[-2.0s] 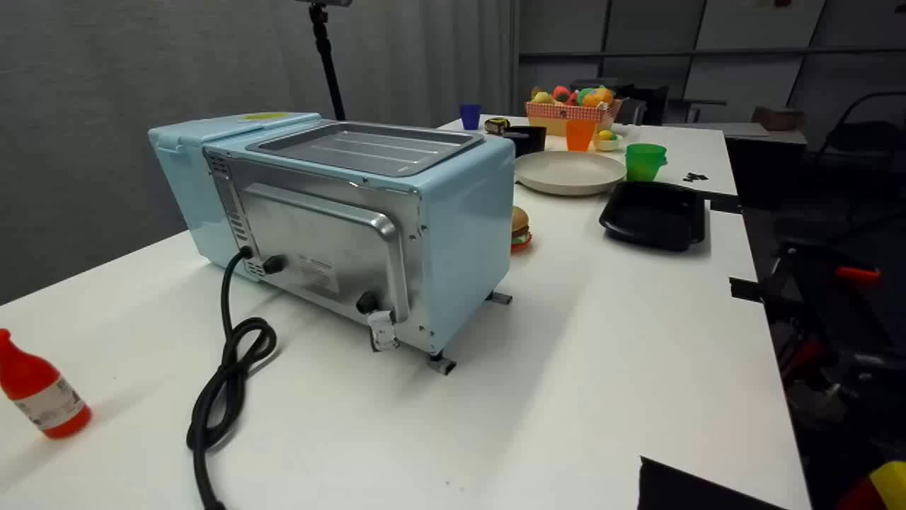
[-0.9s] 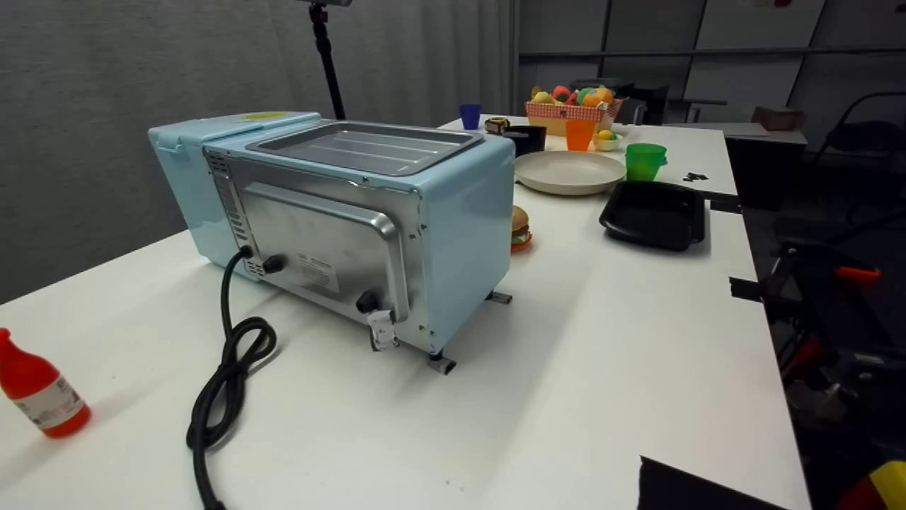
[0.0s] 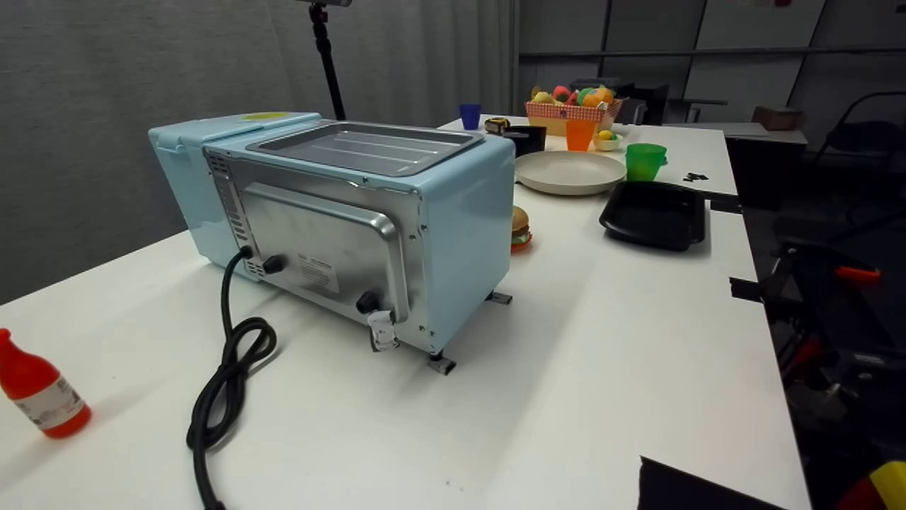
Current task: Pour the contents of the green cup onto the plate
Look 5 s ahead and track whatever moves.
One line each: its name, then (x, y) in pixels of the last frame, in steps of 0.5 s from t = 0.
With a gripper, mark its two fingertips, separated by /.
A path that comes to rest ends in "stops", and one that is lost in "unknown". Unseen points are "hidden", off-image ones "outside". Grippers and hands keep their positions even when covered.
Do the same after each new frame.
gripper: outside outside outside (721, 51)/(704, 58) (703, 83)/(684, 96) (699, 85)/(680, 98) (698, 95)/(680, 109) (698, 114)/(678, 129) (683, 136)/(661, 150) (671, 148)/(650, 163) (660, 153)/(640, 167)

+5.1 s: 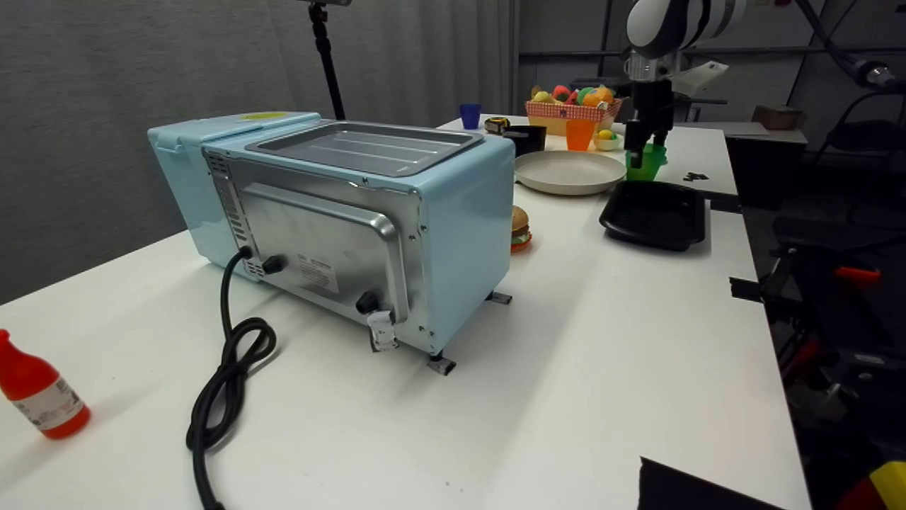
green plastic cup: (644, 163) (642, 157) (636, 144) (609, 114) (574, 106) (558, 104) (554, 93) (558, 80) (571, 78) (565, 77) (558, 77)
gripper: (657, 152)/(638, 166) (653, 153)/(637, 164) (647, 134)/(631, 145) (618, 105)/(600, 115) (583, 99)/(563, 106) (564, 99)/(547, 105) (561, 88)/(544, 97) (569, 73)/(552, 83) (581, 75)/(566, 87) (589, 83)/(574, 97) (571, 75)/(555, 89)

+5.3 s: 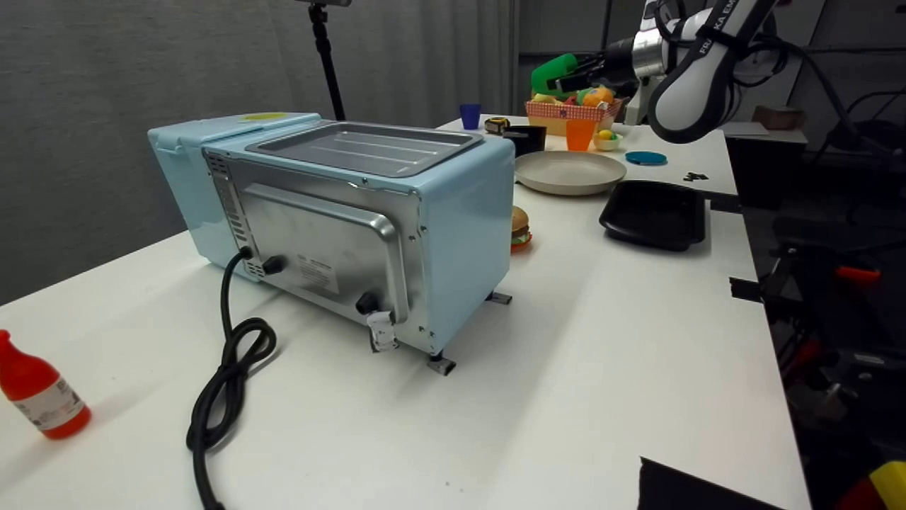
green plastic cup: (555, 76) (550, 65) (548, 51) (549, 44) (548, 49) (548, 52) (549, 50) (550, 52) (558, 76) (558, 85) (558, 103)
yellow toy fry: hidden hidden (561, 96) (567, 170) stops
yellow toy fry: hidden hidden hidden (567, 83) (562, 142) (559, 181) stops
yellow toy fry: hidden hidden hidden (576, 78) (591, 136) (600, 174) stops
yellow toy fry: hidden hidden hidden (566, 73) (567, 129) (568, 166) stops
gripper: (564, 71)/(548, 84) (560, 60)/(542, 71) (560, 47)/(541, 55) (560, 39)/(540, 45) (559, 44)/(540, 50) (560, 49)/(541, 55) (561, 43)/(541, 48) (560, 46)/(541, 53) (567, 71)/(547, 77) (568, 83)/(547, 90) (567, 98)/(545, 105)

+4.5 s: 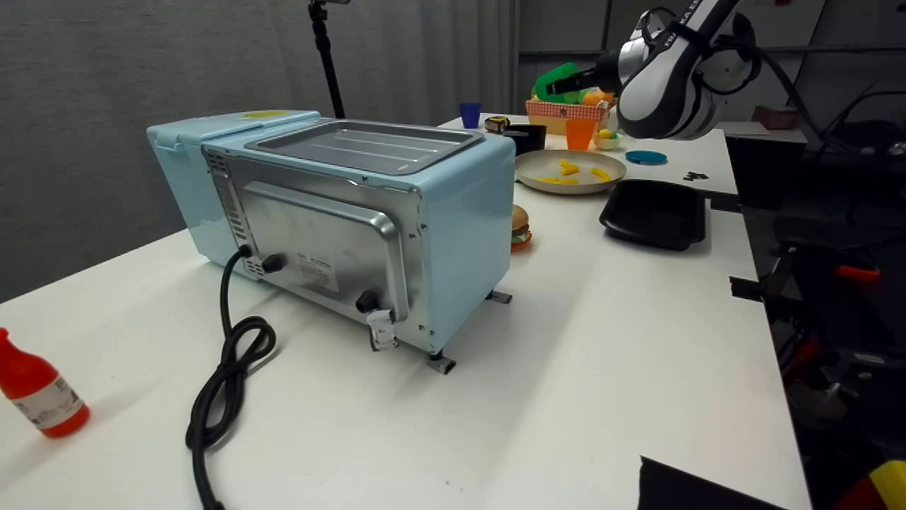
green plastic cup: (558, 84) (558, 102) (554, 103) (550, 122) (567, 139) (588, 148) (605, 150) (633, 152) (662, 157) (665, 171) (668, 184)
gripper: (568, 83)/(547, 90) (566, 97)/(545, 104) (565, 99)/(542, 103) (554, 115)/(531, 117) (579, 135)/(561, 137) (596, 145)/(583, 148) (606, 144)/(596, 149) (636, 145)/(630, 152) (665, 148)/(661, 158) (675, 158)/(672, 170) (672, 164)/(668, 180)

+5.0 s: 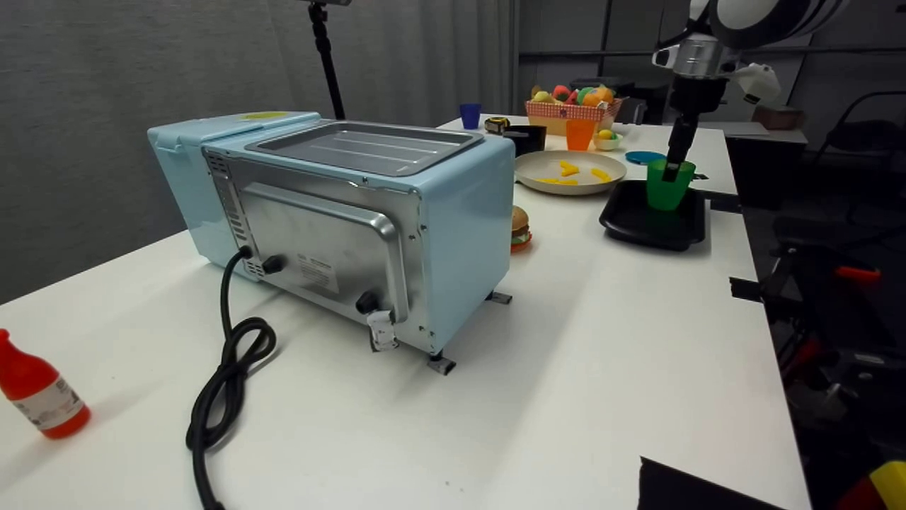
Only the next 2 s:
gripper: (672, 164)/(668, 180) (664, 162)/(660, 178) (629, 128)/(621, 140) (609, 89)/(596, 97) (609, 80)/(596, 88)

